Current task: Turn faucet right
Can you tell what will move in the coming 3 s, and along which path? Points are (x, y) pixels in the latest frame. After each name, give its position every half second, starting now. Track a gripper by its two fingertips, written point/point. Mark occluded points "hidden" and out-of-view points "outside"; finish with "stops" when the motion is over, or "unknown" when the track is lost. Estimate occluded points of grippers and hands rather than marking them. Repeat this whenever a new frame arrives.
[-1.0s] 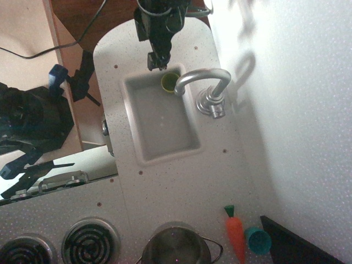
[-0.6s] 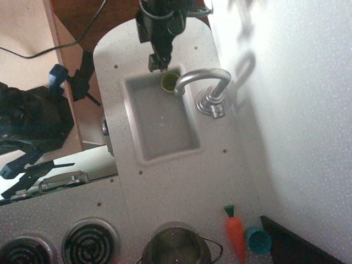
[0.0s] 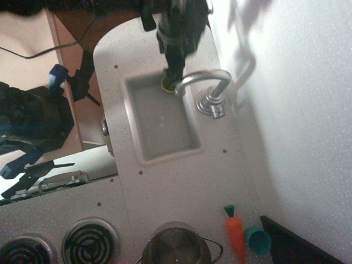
silver faucet spout: (203, 84) (206, 88) (207, 91) (214, 95) (223, 102) stops
black robot gripper: (172, 88)/(176, 87) (178, 97)/(182, 95) (181, 103)/(185, 101) (198, 108)/(201, 105) (217, 117)/(219, 113) (218, 121)/(219, 117) (218, 124)/(220, 120)

